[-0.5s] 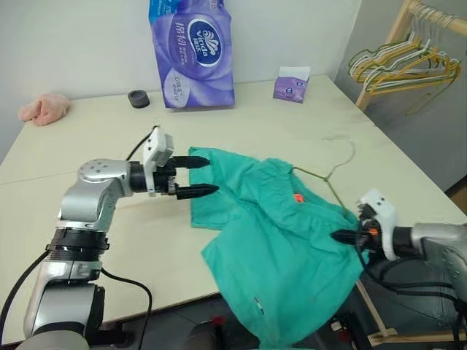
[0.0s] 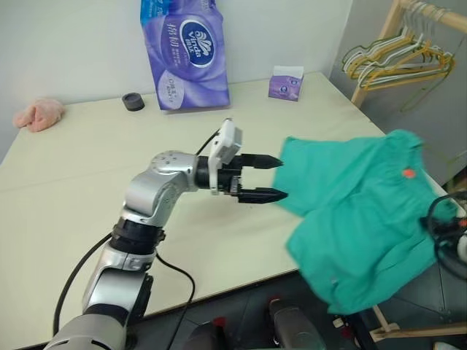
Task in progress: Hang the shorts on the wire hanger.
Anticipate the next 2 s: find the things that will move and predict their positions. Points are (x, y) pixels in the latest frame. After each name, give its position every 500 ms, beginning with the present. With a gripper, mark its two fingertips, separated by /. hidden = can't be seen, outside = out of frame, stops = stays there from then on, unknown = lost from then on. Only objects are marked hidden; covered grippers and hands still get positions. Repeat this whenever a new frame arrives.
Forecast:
teal green shorts: (369, 215) (433, 193) (430, 195) (428, 192) (432, 184)
left gripper: (284, 163)/(288, 195) (333, 123)/(343, 161) (377, 90)/(390, 135) (390, 91)/(405, 133) (370, 100)/(383, 139)

